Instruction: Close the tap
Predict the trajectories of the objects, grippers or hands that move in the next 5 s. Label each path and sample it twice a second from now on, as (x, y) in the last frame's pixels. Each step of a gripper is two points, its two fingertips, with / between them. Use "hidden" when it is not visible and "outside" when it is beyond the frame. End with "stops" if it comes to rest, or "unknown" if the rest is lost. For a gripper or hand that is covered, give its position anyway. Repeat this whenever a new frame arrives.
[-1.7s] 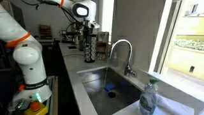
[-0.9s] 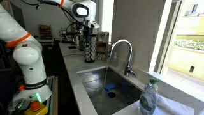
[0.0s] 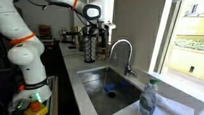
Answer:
gripper: (104, 52)/(104, 47) (114, 51)/(113, 46) (116, 51)/(115, 46) (122, 52)/(118, 47) (128, 58)/(121, 53) (130, 60)/(123, 54) (132, 64)/(123, 60) (135, 69)/(125, 65) (137, 71)/(129, 67) (138, 75)/(131, 71) (135, 76)/(131, 73)

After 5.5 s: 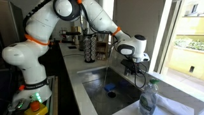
gripper: (132, 75)/(132, 74) (132, 74)/(132, 74) (132, 74)/(132, 74) (133, 71)/(133, 71) (136, 70)/(134, 68) (140, 71)/(132, 68) (138, 73)/(132, 71) (136, 75)/(133, 73) (135, 75)/(133, 74) stops

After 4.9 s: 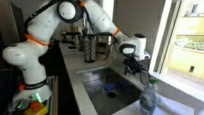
gripper: (135, 74)/(133, 74) (135, 69)/(133, 69) (135, 69)/(133, 68) (135, 68)/(134, 67) (136, 68)/(135, 67) (136, 68)/(135, 67) (136, 68)/(135, 67) stops

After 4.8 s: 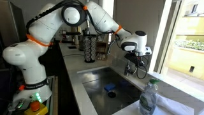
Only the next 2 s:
gripper: (137, 67)/(136, 67) (139, 65)/(137, 64) (142, 65)/(136, 62) (143, 67)/(134, 63) (138, 66)/(129, 62)

